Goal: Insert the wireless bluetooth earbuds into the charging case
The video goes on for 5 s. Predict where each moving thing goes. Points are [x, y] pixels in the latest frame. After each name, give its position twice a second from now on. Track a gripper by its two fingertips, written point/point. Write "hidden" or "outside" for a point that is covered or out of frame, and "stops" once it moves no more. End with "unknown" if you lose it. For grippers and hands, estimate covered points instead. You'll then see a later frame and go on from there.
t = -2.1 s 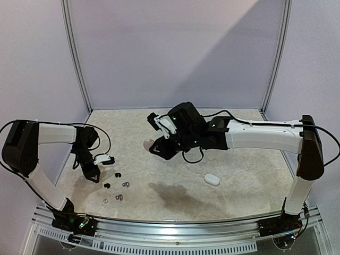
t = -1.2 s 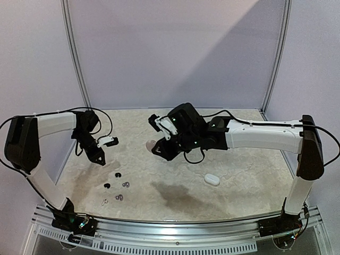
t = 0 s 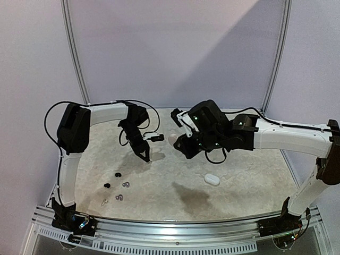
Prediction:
pale pink earbud: [105, 202] [105, 202] [105, 202] [105, 202] [105, 202] [105, 201] [105, 201] [105, 201] [106, 201] [108, 197] [124, 171]
robot's left gripper: [147, 159]/[148, 161] [143, 153]/[145, 157] [113, 174]/[111, 183] [105, 193]/[104, 204] [108, 191]/[107, 201] [109, 192]/[108, 199] [110, 191]/[103, 201] [109, 197]/[100, 203] [107, 197]/[104, 200] [106, 198]/[104, 199] [127, 168]/[125, 169]
robot's right gripper: [175, 146]/[179, 144] [177, 145]/[180, 143] [178, 147]/[181, 145] [174, 152]/[177, 149] [173, 150]/[177, 148] [174, 151]/[178, 148] [174, 149]/[177, 146] [174, 149]/[177, 146] [174, 149]/[177, 146] [174, 149]/[177, 147] [184, 144]/[188, 142]

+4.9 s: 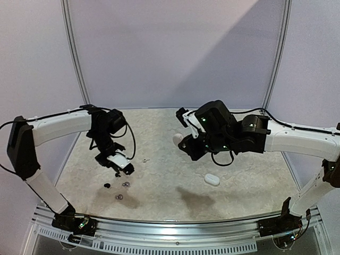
pink charging case: [178, 140] [193, 137] [200, 139] [199, 137] [184, 116] [139, 120] [118, 129] [113, 133] [107, 142] [106, 143] [107, 145]
pale pink earbud: [117, 172] [165, 165] [173, 165] stops
robot's left gripper: [121, 171]/[119, 173] [165, 161]/[163, 162] [173, 162]/[171, 163] [173, 159]/[160, 167] [110, 108]/[103, 129] [104, 137]/[113, 149] [85, 127]/[91, 139] [100, 137]/[101, 152] [102, 141]/[103, 148] [103, 142]/[104, 148] [104, 144]/[104, 149]
robot's right gripper: [180, 146]/[184, 144] [194, 143]/[197, 141] [200, 144]/[204, 142] [200, 143]/[204, 141] [185, 119]/[188, 117] [138, 127]/[139, 123] [121, 135]/[122, 131] [116, 139]/[116, 135] [110, 149]/[111, 145] [110, 150]/[110, 146] [110, 152]/[110, 145]

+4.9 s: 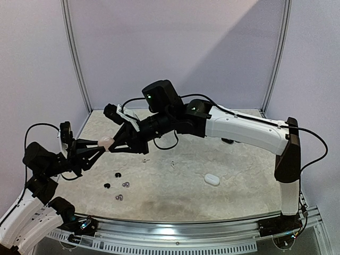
pink charging case: [106, 144] [107, 148] [107, 150] [106, 149] [106, 150] [106, 150] [107, 152] [107, 151] [106, 147] stops
robot's left gripper: [104, 144]/[104, 149] [105, 148]/[105, 153] [106, 150]/[106, 156] [106, 151]/[106, 156] [105, 152]/[106, 157] [105, 152]/[106, 157] [106, 154]/[106, 159] [105, 152]/[106, 157] [105, 150]/[105, 154] stops
robot's right gripper: [110, 151]/[110, 147] [111, 155]/[113, 144] [111, 155]/[112, 150] [110, 154]/[110, 149] [107, 153]/[109, 140] [108, 151]/[110, 141] [107, 143]/[110, 135] [107, 140]/[112, 131] [130, 105]/[139, 102] [169, 149]/[180, 147] [170, 159]/[177, 158]

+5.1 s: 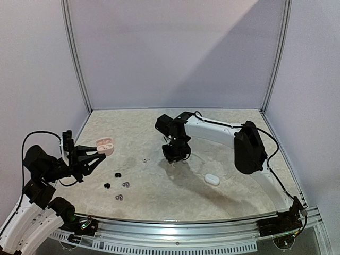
pink charging case: [105, 147] [105, 147] [101, 143] [96, 138] [95, 137] [94, 136] [93, 135] [91, 132] [89, 127] [83, 126] [81, 126]
pale pink earbud: [173, 165] [173, 165] [162, 149] [105, 119] [92, 128] [92, 134] [92, 135] [92, 132] [90, 126] [84, 125] [83, 125]
robot's left gripper: [103, 149]/[104, 154] [103, 149]/[104, 154] [99, 146]/[101, 150] [95, 140]/[97, 145] [93, 138]/[95, 143] [93, 137]/[94, 142] [93, 137]/[94, 142] [93, 136]/[95, 140] [88, 132]/[90, 133] [82, 131]/[85, 133] [80, 131]/[83, 133]
robot's right gripper: [170, 162]/[176, 161] [171, 164]/[173, 163] [158, 146]/[161, 145] [95, 103]/[96, 101] [90, 124]/[90, 121] [91, 129]/[92, 126] [94, 129]/[95, 127] [94, 133]/[98, 122] [136, 85]/[147, 84] [133, 157]/[143, 147] [137, 164]/[143, 157]

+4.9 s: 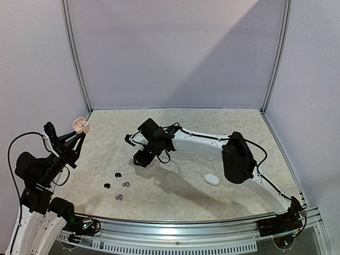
pale pink earbud: hidden hidden hidden hidden hidden [176, 180] [176, 181] [172, 173] [115, 139] hidden hidden
robot's left gripper: [80, 131]/[83, 133] [79, 131]/[82, 133] [78, 131]/[81, 133] [78, 131]/[81, 133] [77, 131]/[80, 134] [77, 131]/[80, 134] [77, 131]/[80, 134] [77, 132]/[80, 135] [78, 132]/[81, 135] [84, 132]/[87, 135] [86, 137]/[89, 140]
robot's right gripper: [136, 163]/[142, 155] [142, 164]/[145, 160] [145, 163]/[147, 161] [171, 173]/[174, 172] [172, 182]/[180, 178] [170, 176]/[179, 171] [174, 179]/[178, 177] [170, 172]/[173, 171] [116, 111]/[120, 109] [76, 119]/[79, 115] [76, 127]/[79, 123]

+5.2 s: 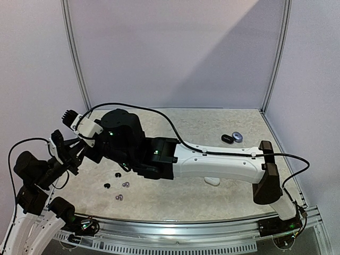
robot's right gripper: [78, 132]/[80, 128] [83, 129]/[85, 126] [83, 129]/[86, 126] [83, 129]/[85, 125] [83, 131]/[86, 128] [85, 131]/[87, 128] [83, 133]/[87, 129] [83, 135]/[87, 129] [82, 136]/[87, 128] [80, 134]/[85, 127] [78, 136]/[85, 126]

